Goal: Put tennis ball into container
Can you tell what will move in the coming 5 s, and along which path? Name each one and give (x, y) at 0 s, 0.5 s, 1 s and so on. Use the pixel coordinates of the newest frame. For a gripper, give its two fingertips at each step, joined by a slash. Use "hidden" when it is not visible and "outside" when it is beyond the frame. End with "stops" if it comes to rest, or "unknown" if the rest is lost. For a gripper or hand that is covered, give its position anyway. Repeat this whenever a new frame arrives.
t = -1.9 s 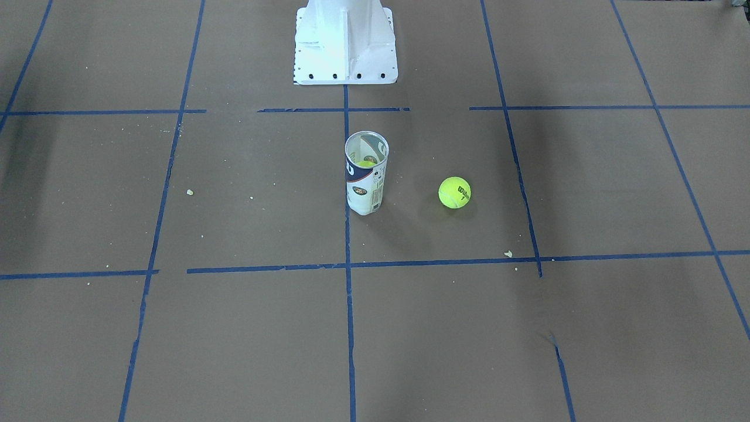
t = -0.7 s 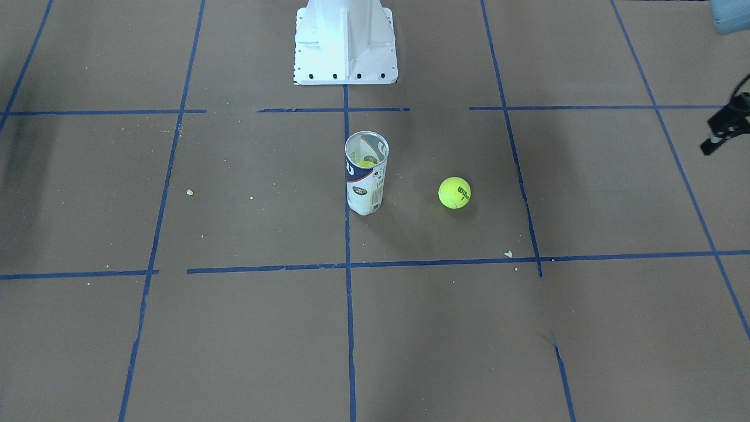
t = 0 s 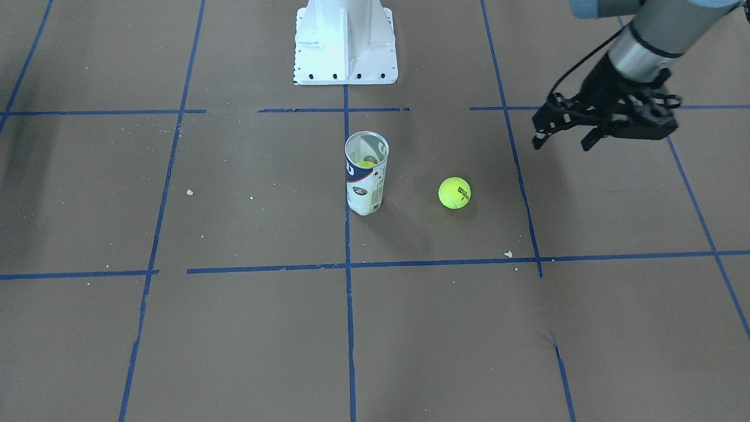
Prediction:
yellow tennis ball: (455, 192) (455, 192) (455, 192) (455, 192) (455, 192) (455, 192) (456, 192) (472, 182) (488, 170) (428, 133) (383, 135)
black robot gripper: (538, 144)/(586, 148) (499, 161)/(541, 165) (459, 178)/(496, 182) (440, 189)/(474, 192) (438, 193)/(472, 196) (436, 197)/(471, 200) (442, 197)/(470, 199) (457, 186)/(488, 188) (471, 174)/(506, 176) (410, 136)/(448, 137) (366, 137)/(402, 139)

